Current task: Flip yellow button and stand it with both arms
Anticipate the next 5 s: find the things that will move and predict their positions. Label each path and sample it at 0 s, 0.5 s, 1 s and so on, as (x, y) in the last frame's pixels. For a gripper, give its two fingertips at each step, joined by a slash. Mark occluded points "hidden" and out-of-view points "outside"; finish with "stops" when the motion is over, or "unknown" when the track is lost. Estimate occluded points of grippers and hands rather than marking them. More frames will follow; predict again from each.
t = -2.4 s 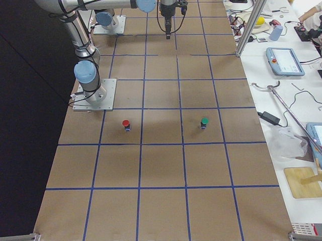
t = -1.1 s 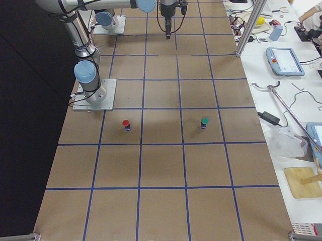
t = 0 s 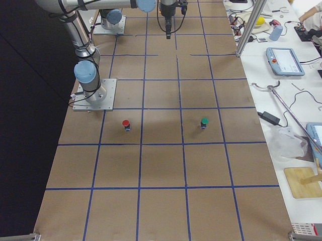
right gripper: (168, 39)/(168, 33) (168, 39)/(168, 33) (168, 39)/(168, 33) (168, 39)/(168, 33) (168, 39)/(168, 33) (169, 41)/(168, 35) (170, 42)/(168, 36) (171, 43)/(168, 37) (172, 35)/(168, 31) (173, 26)/(167, 24) (174, 18)/(166, 17)

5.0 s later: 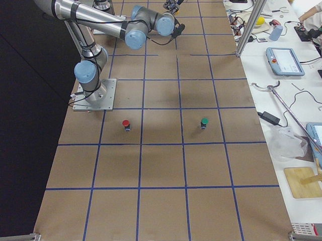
right gripper: (174, 18)/(166, 17) (175, 17)/(167, 16) (176, 15)/(168, 15) (177, 14)/(169, 13) (177, 14)/(169, 13) (177, 13)/(170, 13) (176, 13)/(171, 12) (176, 12)/(172, 12) (176, 12)/(172, 12) (178, 13)/(174, 13) (181, 15)/(178, 14)
left gripper: (173, 12)/(176, 9) (173, 11)/(177, 9) (172, 11)/(176, 10) (172, 10)/(176, 10) (172, 10)/(176, 10) (172, 10)/(176, 10) (172, 10)/(176, 10) (172, 10)/(176, 10) (171, 10)/(177, 10) (169, 9)/(177, 7) (167, 8)/(177, 2)

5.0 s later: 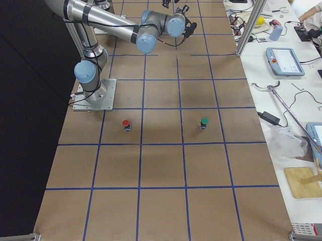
yellow push button: hidden hidden (170, 53) (169, 73) (168, 92) (167, 112) (165, 120) (164, 123) stops
right gripper: (181, 15)/(178, 14) (177, 35)/(173, 33) (174, 54)/(169, 52) (172, 72)/(168, 71) (171, 90)/(166, 89) (170, 108)/(165, 108) (168, 116)/(162, 116) (168, 121)/(159, 120) (170, 122)/(156, 121) (175, 100)/(161, 96) (180, 77)/(168, 68)
left gripper: (167, 8)/(177, 2) (171, 6)/(181, 4) (175, 5)/(185, 6) outside outside outside outside outside outside outside outside

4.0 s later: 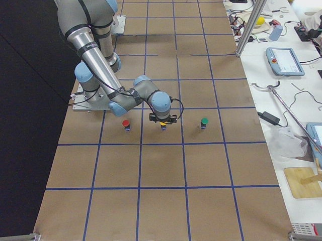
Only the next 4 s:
right gripper: (171, 123)/(155, 122) (176, 99)/(162, 94) (181, 76)/(168, 66) (181, 57)/(172, 47) (177, 43)/(173, 35) (175, 33)/(174, 27) stops

